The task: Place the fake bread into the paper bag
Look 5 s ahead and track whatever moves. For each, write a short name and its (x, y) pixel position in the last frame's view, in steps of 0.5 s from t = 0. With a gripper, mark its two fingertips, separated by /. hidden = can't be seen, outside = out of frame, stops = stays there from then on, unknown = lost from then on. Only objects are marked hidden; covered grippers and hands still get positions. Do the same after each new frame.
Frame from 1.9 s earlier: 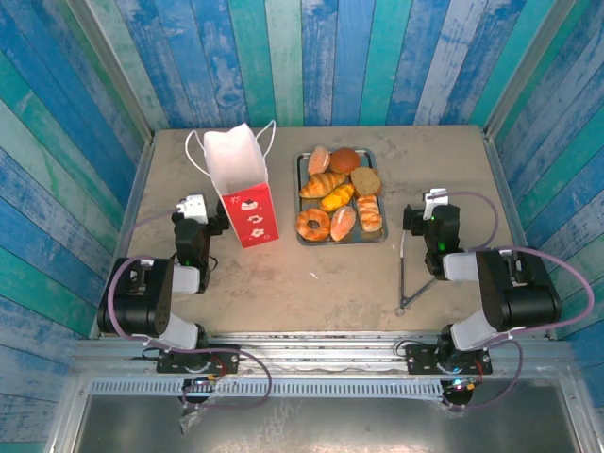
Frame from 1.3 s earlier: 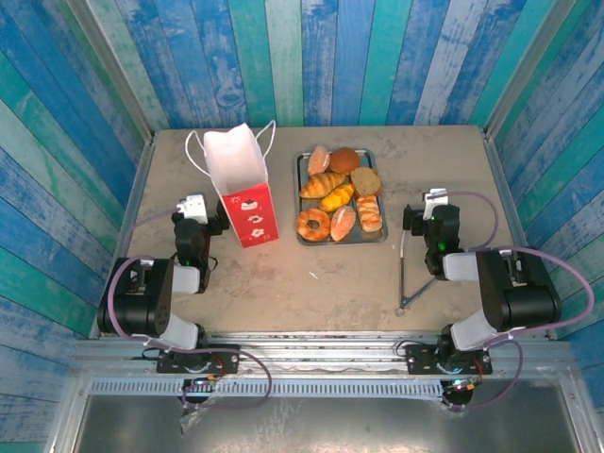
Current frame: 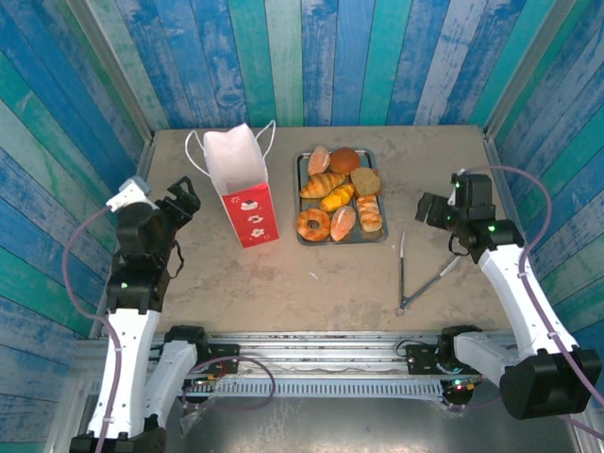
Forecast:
metal tongs: (417, 274) (417, 274) (417, 274) (417, 274) (416, 273) (414, 265) (425, 240) (432, 220) (429, 216) (425, 213) (419, 214)
robot's left gripper: (163, 200)/(187, 179) (180, 205)/(205, 185) (182, 198)/(207, 179) (180, 198)/(205, 180) (177, 199)/(203, 180) (171, 198)/(197, 179) (157, 191)/(186, 172) (166, 176)/(196, 158) (197, 188)/(223, 171) (209, 183)/(217, 179) (213, 168)/(213, 168)
robot's right gripper: (421, 202)/(456, 212) (408, 263)/(443, 277) (394, 280)/(427, 294) (395, 278)/(427, 292) (398, 273)/(429, 289) (399, 274)/(422, 285) (409, 257)/(426, 264) (422, 218)/(440, 224) (416, 215)/(432, 219) stops

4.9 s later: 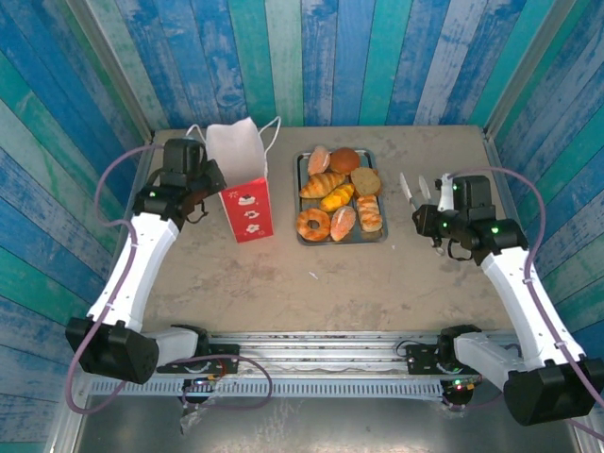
red paper bag: (242, 180) (248, 168) (255, 167) (260, 176) (261, 178) (260, 181) stops
metal tongs: (424, 211) (402, 224) (389, 230) (387, 230) (385, 231) (384, 230) (387, 221) (383, 192) (347, 147) (285, 165) (290, 176)
striped rectangular bread: (369, 213) (369, 213) (369, 213) (369, 213) (369, 213) (369, 213) (369, 200) (361, 157) (311, 97) (247, 125) (257, 140)
robot's left gripper: (213, 175)/(213, 175) (220, 158)/(220, 158) (227, 159)/(227, 159) (234, 169)/(234, 169) (233, 171)/(233, 171) (232, 173)/(232, 173) stops
robot's right gripper: (414, 216)/(431, 217) (393, 236)/(408, 234) (386, 236)/(401, 234) (382, 239)/(399, 237) (379, 240)/(397, 237) (379, 240)/(396, 237) (384, 235)/(396, 233) (385, 198)/(397, 196) (343, 156)/(355, 151) (284, 171)/(294, 165) (289, 188)/(299, 182)

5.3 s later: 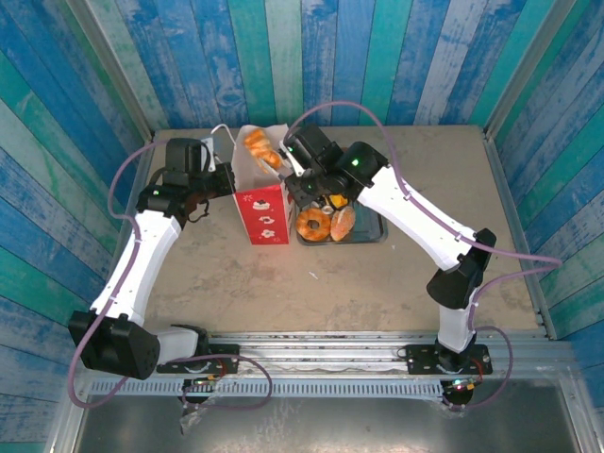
metal tongs: (293, 182) (293, 176) (293, 154) (366, 176) (377, 226) (367, 236) (364, 234) (361, 232) (363, 220) (373, 192) (358, 174)
striped rectangular bread: (263, 150) (271, 181) hidden hidden hidden hidden hidden hidden hidden hidden hidden
oval sugared bread roll: (343, 223) (343, 223) (343, 223) (343, 223) (343, 223) (343, 222) (344, 222) (346, 221) (348, 203) (351, 159) (331, 134)
robot's left gripper: (233, 175)/(233, 175) (233, 175)/(233, 175) (226, 175)/(226, 175) (208, 175)/(229, 170) (178, 181)/(214, 172) (171, 192)/(206, 185) (167, 194)/(204, 188) (167, 195)/(204, 188) (164, 195)/(200, 186) (165, 177)/(199, 164) (192, 176)/(220, 161)
robot's right gripper: (292, 190)/(303, 183) (288, 184)/(305, 174) (289, 165)/(306, 156) (373, 184)/(392, 181) (372, 241)/(388, 242) (359, 244)/(377, 247) (350, 240)/(370, 243) (348, 239)/(365, 242) (361, 230)/(375, 232) (375, 201)/(389, 199) (346, 173)/(359, 165)

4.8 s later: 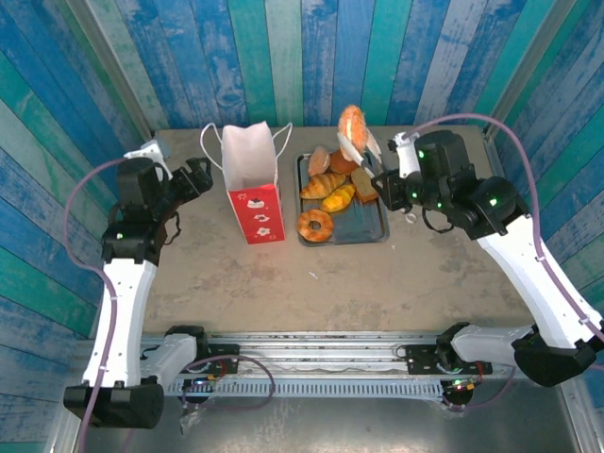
metal tongs: (378, 176) (327, 171) (285, 171) (285, 183) (284, 188) (283, 186) (284, 177) (333, 160) (385, 186) (395, 195) (395, 197)
oval sugared bread roll: (353, 132) (297, 136) (252, 143) (252, 163) (252, 169) hidden hidden hidden hidden hidden hidden
robot's left gripper: (178, 175)/(208, 161) (204, 178)/(226, 164) (217, 177)/(228, 170) (220, 177)/(226, 173) (222, 174)/(224, 173) (222, 173)/(223, 172) (221, 175)/(225, 172) (214, 179)/(229, 170) (193, 184)/(219, 172) (192, 186)/(219, 176) (191, 187)/(218, 177)
robot's right gripper: (373, 182)/(387, 177) (307, 171)/(319, 161) (287, 180)/(298, 170) (287, 194)/(296, 185) (286, 199)/(298, 188) (285, 198)/(300, 185) (284, 190)/(299, 178) (322, 166)/(338, 156) (380, 191)/(394, 193) (394, 205)/(406, 210) (392, 203)/(403, 208)

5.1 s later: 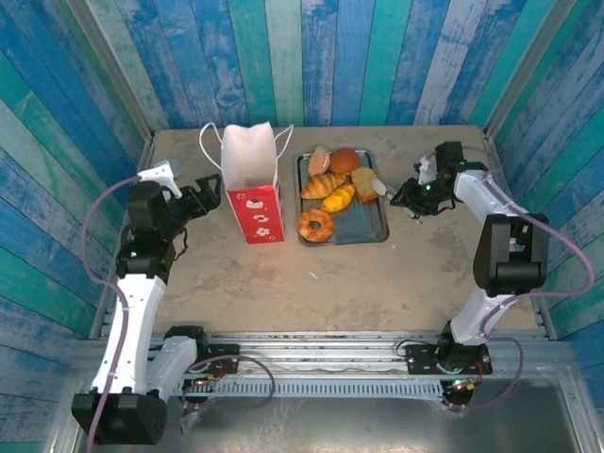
metal tongs: (395, 197) (398, 199) (403, 200) (408, 198) (412, 191) (416, 185) (392, 175) (349, 162) (314, 159) (291, 170) (282, 176)
thick bread slice: (365, 184) (368, 184) (373, 186) (378, 182) (383, 169) (387, 156) (356, 140) (302, 121) (264, 117) (251, 134) (247, 148)
yellow bread roll: (338, 198) (339, 198) (344, 199) (349, 199) (349, 199) (350, 199) (350, 199) (350, 199) (350, 199) hidden hidden
metal tray: (342, 198) (343, 198) (347, 198) (351, 198) stops
ring-shaped bread: (315, 226) (317, 226) (321, 226) (325, 226) stops
croissant: (323, 186) (324, 186) (329, 186) (333, 186) (334, 186) (335, 186) (335, 186) (335, 186) (335, 186) hidden hidden
round brown bun: (344, 160) (346, 161) (351, 162) (355, 162) (356, 162) (357, 162) hidden hidden hidden (358, 162) (358, 162)
pinkish oval bread: (319, 160) (320, 161) (325, 161) (330, 161) stops
robot's left gripper: (191, 187)/(218, 177) (191, 188)/(219, 177) (191, 188)/(218, 178) (191, 189)/(219, 178) (190, 187)/(218, 177) (192, 184)/(218, 173) (206, 183)/(228, 168) (216, 179)/(229, 168) (219, 179)/(228, 171) (225, 183)/(230, 179) (225, 182)/(230, 178)
robot's right gripper: (392, 203)/(402, 208) (394, 204)/(401, 208) (400, 206)/(408, 208) (404, 205)/(414, 208) (409, 204)/(416, 206) (416, 189)/(423, 190) (398, 170)/(405, 170) (357, 159)/(365, 157) (298, 167)/(306, 163) (283, 177)/(291, 173) (280, 185)/(290, 179)

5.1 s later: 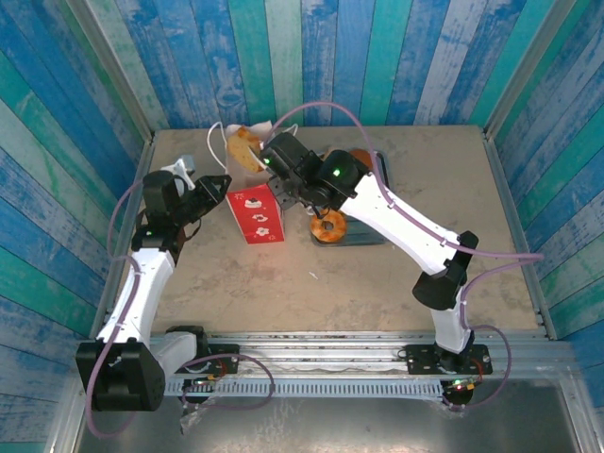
metal tongs: (281, 177) (286, 166) (326, 152) (384, 175) (381, 205) (369, 212) (363, 210) (360, 208) (361, 211) (368, 203) (378, 193)
thick bread slice: (246, 150) (257, 177) (266, 183) stops
yellow bread roll: hidden (350, 199) (350, 199) (350, 199) (350, 199) (350, 199) (350, 199) (350, 199) (350, 199) (357, 189) (363, 170)
robot's left gripper: (225, 182)/(230, 178) (223, 182)/(230, 176) (211, 175)/(227, 163) (189, 180)/(215, 167) (188, 194)/(215, 182) (186, 191)/(214, 181) (186, 190)/(214, 180) (186, 190)/(214, 180) (186, 190)/(214, 180) (184, 183)/(212, 173) (183, 168)/(211, 155)
robot's right gripper: (279, 185)/(291, 178) (279, 178)/(293, 170) (311, 147)/(326, 140) (383, 181)/(397, 181) (374, 218)/(386, 220) (364, 216)/(380, 222) (359, 214)/(376, 220) (356, 213)/(372, 218) (357, 215)/(370, 219) (364, 208)/(374, 210) (377, 195)/(388, 196)

